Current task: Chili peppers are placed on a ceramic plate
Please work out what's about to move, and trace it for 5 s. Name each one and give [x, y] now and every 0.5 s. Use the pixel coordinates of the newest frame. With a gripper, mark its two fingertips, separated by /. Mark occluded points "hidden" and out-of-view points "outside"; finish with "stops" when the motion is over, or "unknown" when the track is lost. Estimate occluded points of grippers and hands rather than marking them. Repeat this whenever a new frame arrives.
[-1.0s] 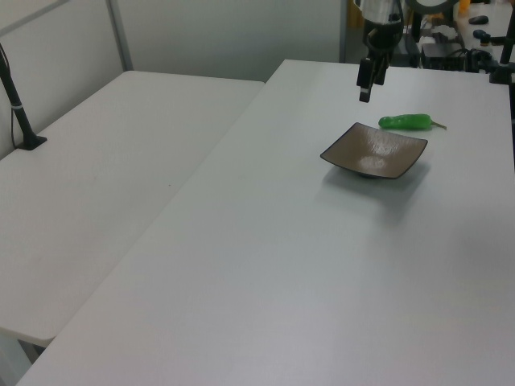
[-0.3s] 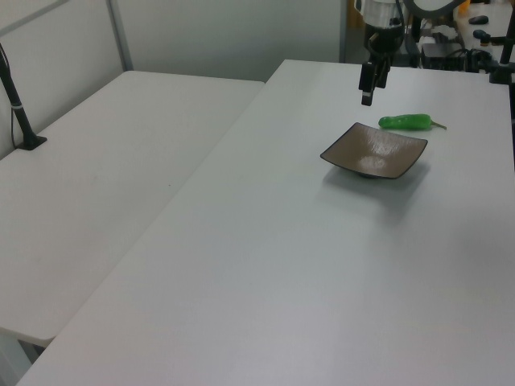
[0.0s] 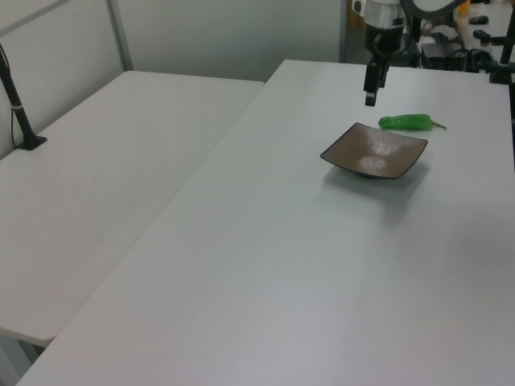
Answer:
green chili pepper: [408, 122] [408, 122] [408, 122] [408, 122] [408, 122] [408, 122] [408, 121] [403, 111] [383, 107] [366, 143] [364, 150]
gripper: [379, 88]/[371, 105] [386, 78]/[382, 96] [396, 66]/[393, 83] [396, 87]/[396, 105] [403, 97]/[406, 114] [406, 110]/[411, 126] [407, 124]/[410, 131] [404, 110]/[406, 115] [378, 111]/[378, 116] [366, 121]/[363, 130] [365, 94]/[352, 105]

